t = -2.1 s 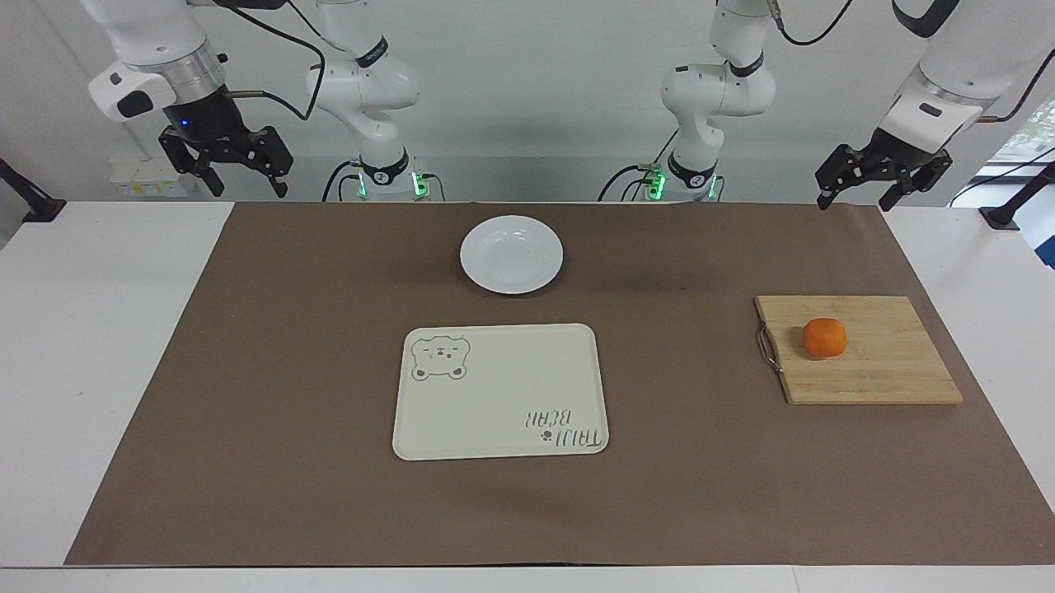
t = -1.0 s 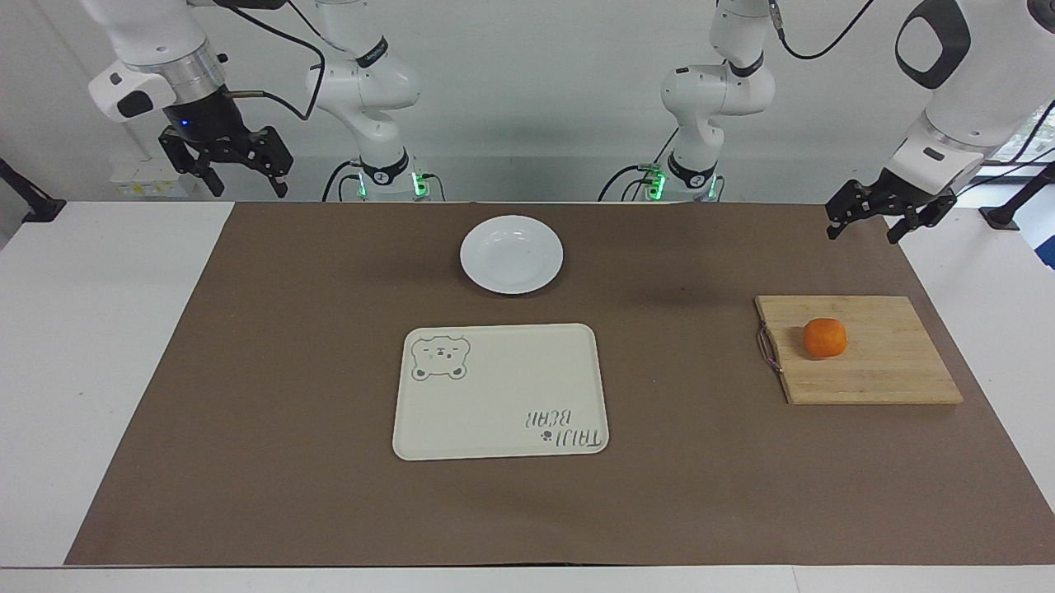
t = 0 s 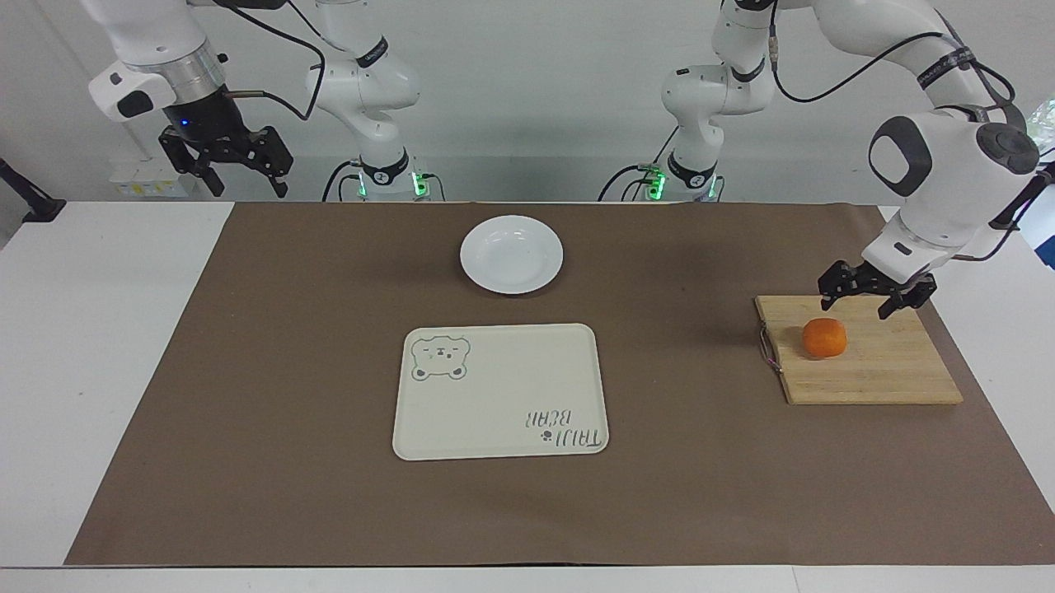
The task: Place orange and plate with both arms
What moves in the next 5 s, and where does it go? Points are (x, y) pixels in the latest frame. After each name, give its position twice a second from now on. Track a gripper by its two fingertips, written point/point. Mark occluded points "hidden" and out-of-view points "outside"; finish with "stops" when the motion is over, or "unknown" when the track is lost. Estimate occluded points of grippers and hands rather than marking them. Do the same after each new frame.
orange: (824, 338) (824, 338) (824, 338) (826, 336) (847, 313) (854, 273) (846, 248) (753, 262) (644, 250) (567, 252) (516, 252)
robot's left gripper: (830, 307)/(884, 314) (825, 326)/(874, 332) (804, 337)/(850, 342) (804, 339)/(843, 345) (824, 318)/(866, 324) (830, 274)/(874, 272) (821, 250)/(867, 248) (726, 266)/(771, 266) (622, 256)/(664, 255) (547, 260)/(585, 258) (497, 259)/(531, 257)

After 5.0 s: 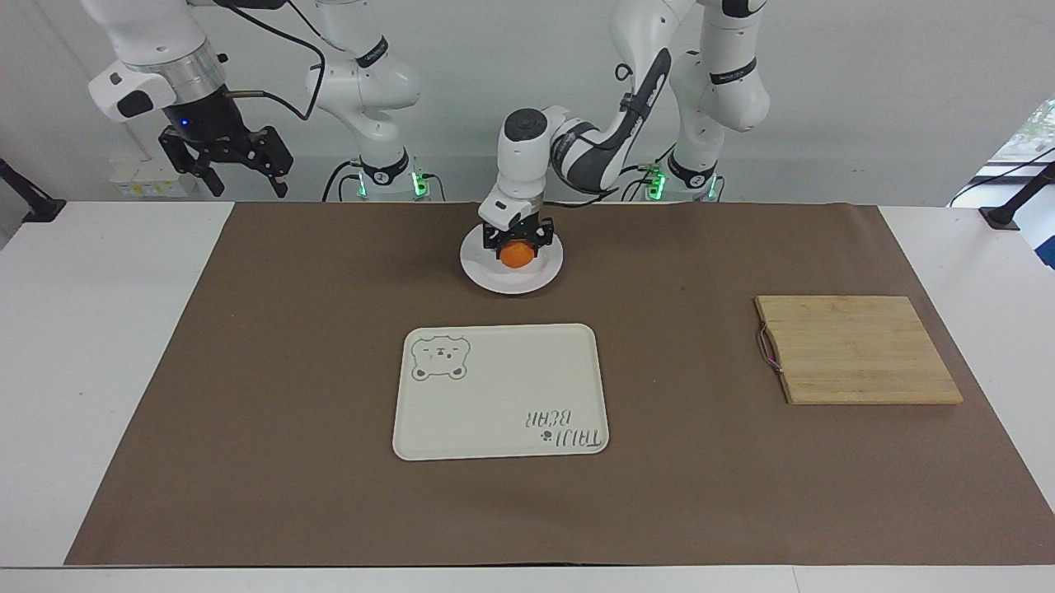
orange: (516, 252) (504, 248) (492, 248) stops
robot's left gripper: (499, 259)/(533, 257) (490, 267)/(530, 263) (564, 281)/(608, 272) (673, 292)/(722, 288) (777, 285)/(830, 286) (843, 272)/(895, 272) (832, 245)/(884, 241) (831, 233)/(883, 229) (825, 226)/(877, 222) stops
robot's right gripper: (222, 191)/(281, 193) (222, 191)/(281, 193) (222, 191)/(281, 193) (221, 191)/(280, 193) (257, 207)/(313, 204) (353, 244)/(394, 233) (404, 249)/(433, 232) (428, 246)/(449, 228) (449, 252)/(467, 237) (458, 253)/(472, 243) (462, 253)/(473, 245)

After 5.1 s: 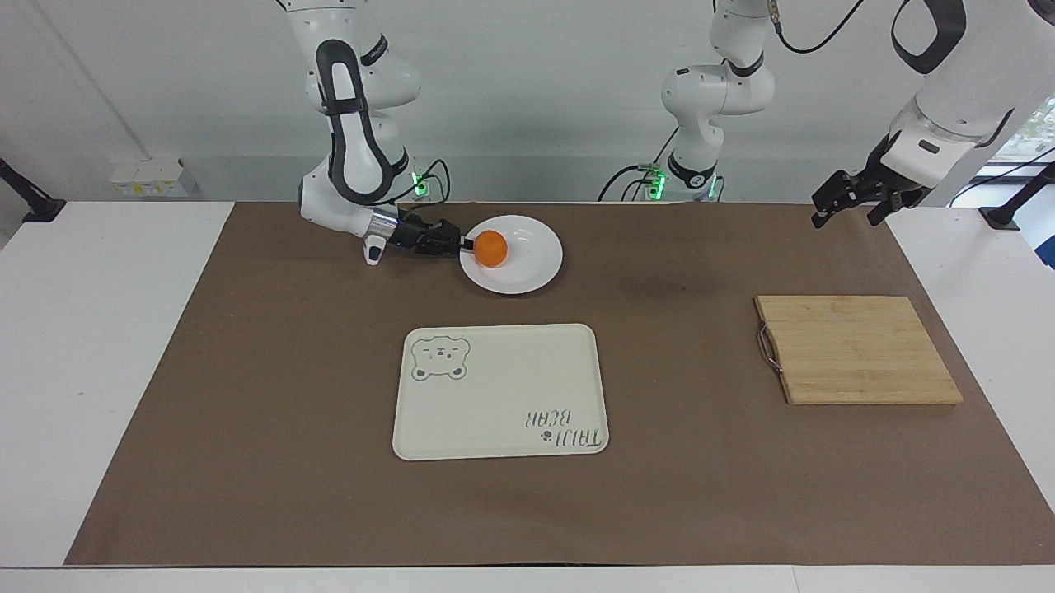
orange: (490, 247) (491, 252) (496, 258) (502, 272) (496, 321) (486, 363) (489, 376) stops
white plate: (511, 254) (514, 255) (516, 266) (521, 283) (519, 333) (510, 375) (511, 387) stops
robot's right gripper: (463, 253)/(473, 246) (469, 250)/(470, 249) (470, 256)/(471, 256) (471, 271)/(472, 270) (466, 314)/(467, 313) (454, 365)/(455, 365) (459, 374)/(460, 373) (451, 375)/(459, 372) (407, 376)/(433, 363) (335, 338)/(376, 331) (273, 279)/(323, 279)

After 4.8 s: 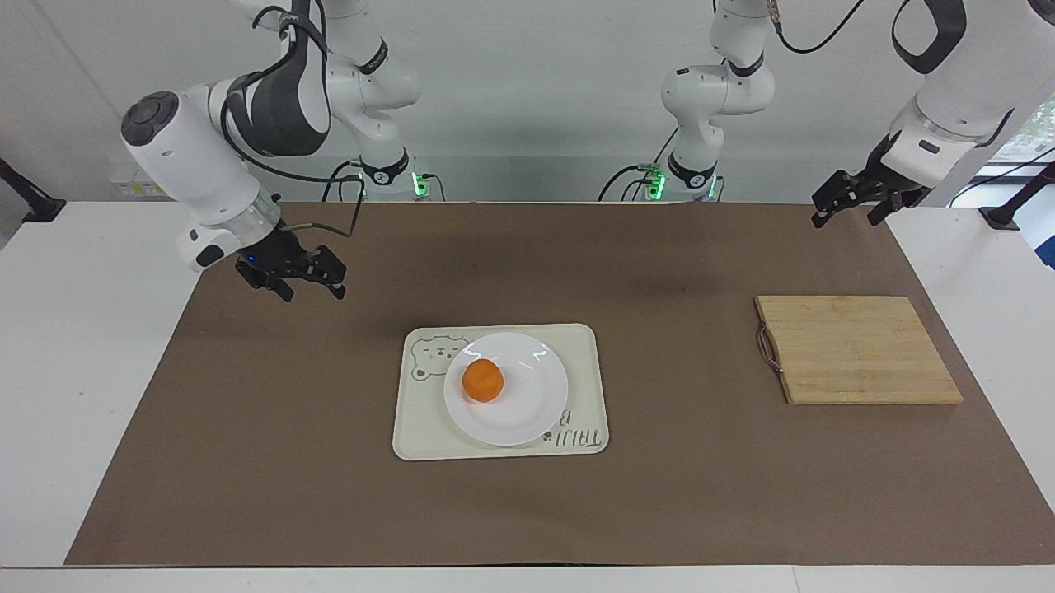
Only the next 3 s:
robot's right gripper: (292, 297)/(340, 295) (241, 255)/(293, 258) (217, 219)/(272, 221) (206, 168)/(267, 171) (215, 174)/(276, 177) stops

